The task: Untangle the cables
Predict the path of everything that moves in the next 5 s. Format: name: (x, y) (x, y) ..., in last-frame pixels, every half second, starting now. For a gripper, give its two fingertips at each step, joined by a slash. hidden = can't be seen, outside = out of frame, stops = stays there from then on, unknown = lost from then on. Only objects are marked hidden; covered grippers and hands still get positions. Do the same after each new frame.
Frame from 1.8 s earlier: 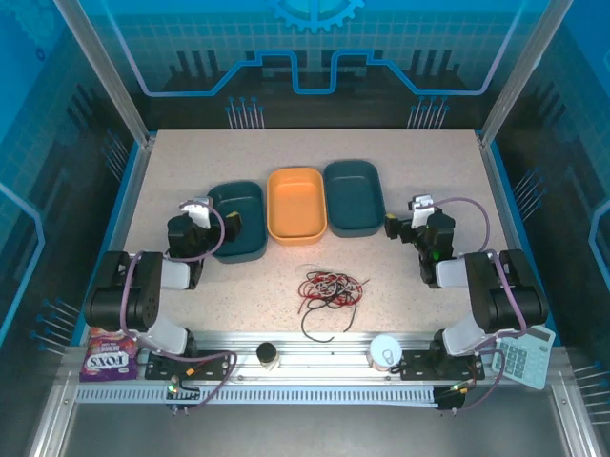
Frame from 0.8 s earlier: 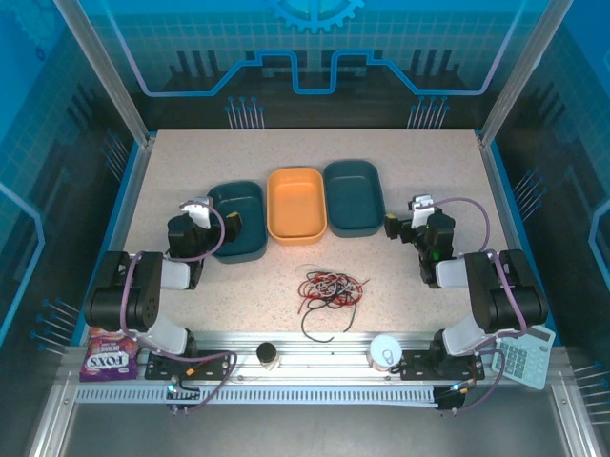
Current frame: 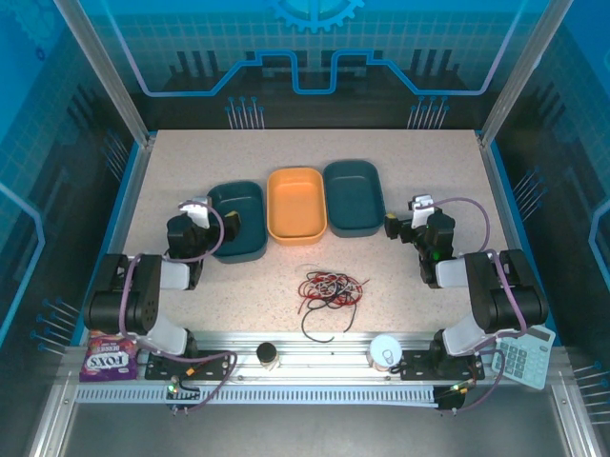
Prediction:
black cable: (324, 313) (324, 313) (324, 313) (324, 313) (324, 313) (330, 305) (337, 295) stops
black cable: (337, 300) (337, 300) (337, 300) (337, 300) (337, 300) (340, 288) (344, 273) stops
black cable: (326, 289) (326, 289) (326, 289) (326, 289) (326, 289) (331, 279) (338, 269) stops
red cables: (332, 290) (332, 290) (332, 290) (332, 290) (332, 290) (336, 278) (343, 264) stops
white cable: (326, 284) (326, 284) (326, 284) (326, 284) (326, 284) (335, 274) (345, 262) stops
robot's left gripper: (204, 211)/(234, 213) (188, 203)/(220, 201) (208, 212)/(236, 211) (248, 236)/(275, 238) (245, 236)/(274, 237) (240, 234)/(269, 235) (241, 236)/(271, 236) (257, 233)/(286, 236) (269, 240)/(299, 246) (261, 233)/(292, 238) (260, 232)/(291, 236)
robot's right gripper: (391, 214)/(423, 209) (400, 204)/(435, 201) (377, 215)/(413, 211) (349, 259)/(376, 249) (332, 293)/(362, 279) (344, 271)/(354, 268) (357, 254)/(361, 254) (359, 254)/(369, 254) (363, 263)/(372, 263) (354, 261)/(362, 262) (357, 259)/(365, 261)

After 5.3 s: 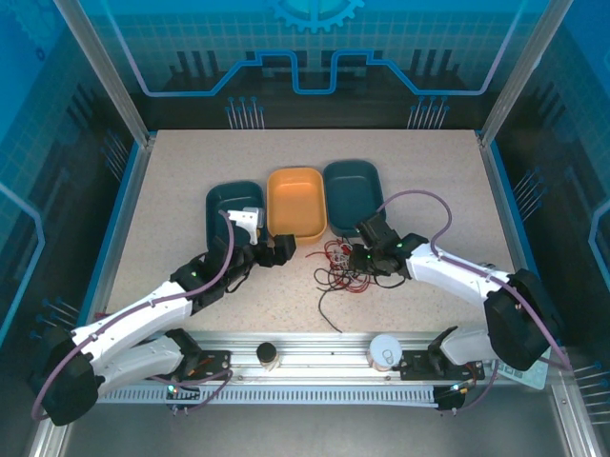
black cable: (335, 296) (335, 296) (335, 296) (339, 295) (330, 255) (333, 215) (345, 182) (347, 190) (345, 196) stops
robot's left gripper: (260, 232)/(291, 236) (260, 233)/(291, 236) (260, 235)/(291, 237) (260, 234)/(291, 237) (260, 232)/(291, 235) (260, 229)/(291, 232) (257, 228)/(286, 231) (255, 229)/(285, 232) (254, 234)/(284, 236) (271, 231)/(301, 233) (310, 241)/(335, 246)
robot's right gripper: (354, 263)/(361, 264) (348, 266)/(356, 267) (348, 265)/(357, 267) (352, 260)/(352, 261) (343, 237)/(344, 236) (327, 211)/(328, 210) (343, 177)/(344, 176) (349, 173)/(350, 173) (342, 183)/(353, 181) (355, 204)/(366, 204) (361, 248)/(370, 248)

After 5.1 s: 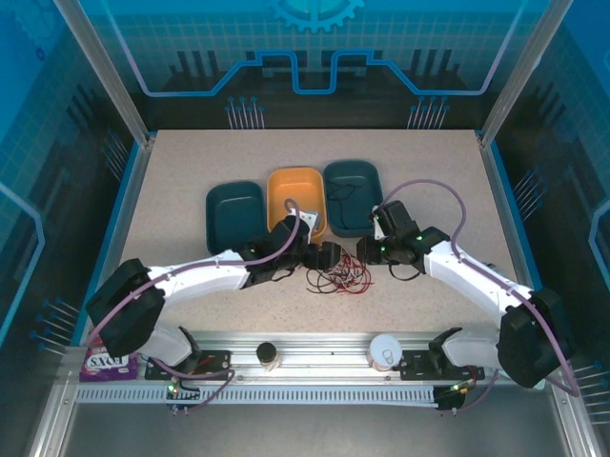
black cable: (334, 277) (334, 277) (325, 280) (319, 282) (319, 282) (320, 282) (322, 279) (327, 268) (330, 251) (328, 237) (328, 225)
black cable: (327, 273) (327, 273) (316, 278) (309, 281) (309, 281) (309, 281) (310, 280) (312, 277) (314, 268) stops
red cables: (340, 269) (340, 269) (334, 274) (330, 276) (330, 276) (330, 276) (331, 277) (334, 278) stops
white cable: (338, 269) (338, 269) (327, 274) (320, 277) (320, 277) (321, 277) (322, 276) (324, 273) (323, 266) (326, 259) (330, 259)
robot's left gripper: (312, 245)/(337, 250) (326, 259)/(332, 260) (299, 272)/(299, 272) (289, 267)/(290, 267) (291, 266)/(292, 266) (293, 265)/(293, 265) (293, 265)/(293, 265) (290, 266)/(291, 265) (290, 265)/(290, 265) (290, 259)/(308, 260) (297, 246)/(322, 251)
robot's right gripper: (360, 252)/(370, 252) (352, 262)/(361, 262) (347, 262)/(356, 261) (344, 269)/(352, 269) (349, 270)/(357, 271) (347, 276)/(356, 277) (354, 275)/(355, 275) (363, 249)/(364, 249) (361, 224)/(361, 224) (347, 218)/(348, 218) (343, 214)/(343, 214)

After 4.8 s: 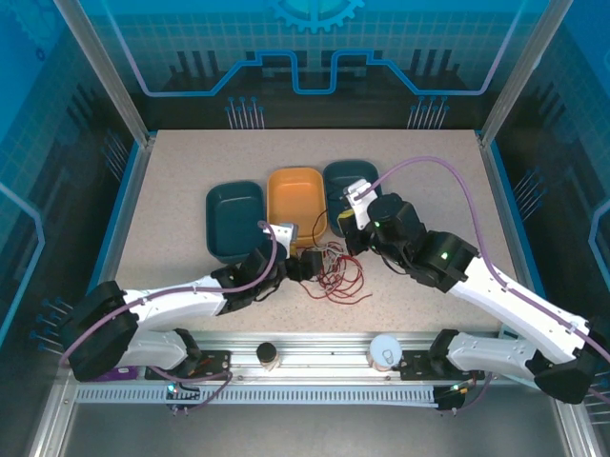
black cable: (326, 228) (331, 220) (347, 222) (359, 215) (363, 186) (366, 181) (359, 192) (355, 199) (355, 202) stops
robot's left gripper: (295, 249)/(319, 253) (301, 244)/(328, 253) (293, 238)/(318, 253) (293, 241)/(319, 256) (287, 237)/(313, 251) (278, 238)/(305, 251) (278, 243)/(306, 254) (280, 243)/(308, 253) (280, 245)/(308, 254) (280, 245)/(309, 254) (274, 244)/(304, 249)
robot's right gripper: (343, 217)/(344, 216) (350, 204)/(350, 203) (363, 191)/(363, 190) (375, 186)/(376, 185) (382, 145)/(383, 145) (381, 148)/(382, 148) (359, 167)/(360, 167) (346, 176)/(347, 175) (361, 190)/(362, 190) (358, 196)/(367, 195) (359, 190)/(370, 189)

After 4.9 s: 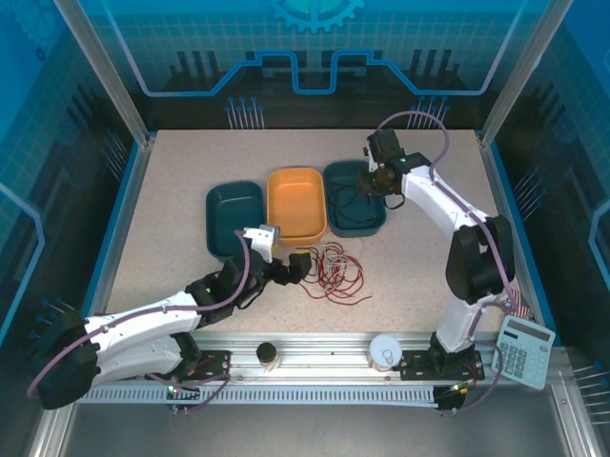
black cable: (312, 265) (312, 265) (312, 265) (312, 265) (312, 265) (312, 265) (309, 264) (300, 257) (295, 247) (296, 235) (306, 217)
robot's left gripper: (278, 244)/(308, 252) (246, 248)/(276, 240) (213, 258)/(239, 242) (208, 263)/(234, 246) stops
robot's right gripper: (363, 187)/(374, 187) (323, 235)/(333, 230) (306, 271)/(315, 265) (302, 277)/(308, 272) (300, 282)/(306, 278) (303, 280)/(304, 279) (299, 280)/(299, 279) (285, 266)/(286, 266) (284, 254)/(284, 253) (283, 238)/(283, 237) (292, 226)/(293, 225)

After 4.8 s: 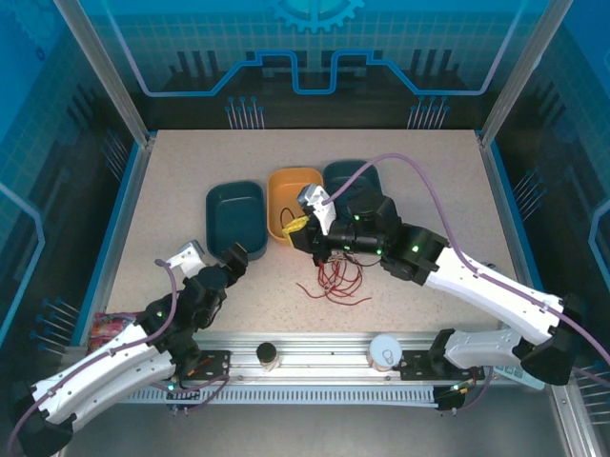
black cable: (297, 228) (318, 199) (336, 181) (345, 185) (349, 195) (349, 199) stops
robot's left gripper: (209, 264)/(236, 247) (210, 264)/(236, 247) (214, 263)/(242, 248) (227, 257)/(257, 246) (230, 257)/(261, 247) (232, 257)/(263, 248) (237, 256)/(268, 248) (242, 254)/(274, 248) (258, 246)/(289, 245) (316, 238)/(340, 250) (329, 247)/(343, 262)
robot's right gripper: (286, 232)/(286, 231) (309, 211)/(309, 210) (330, 180)/(330, 179) (334, 173)/(334, 173) (342, 179)/(343, 179) (345, 191)/(346, 191) (345, 197)/(346, 197) (339, 201)/(346, 199) (345, 206)/(355, 204) (363, 214)/(392, 211) (372, 225)/(407, 224)

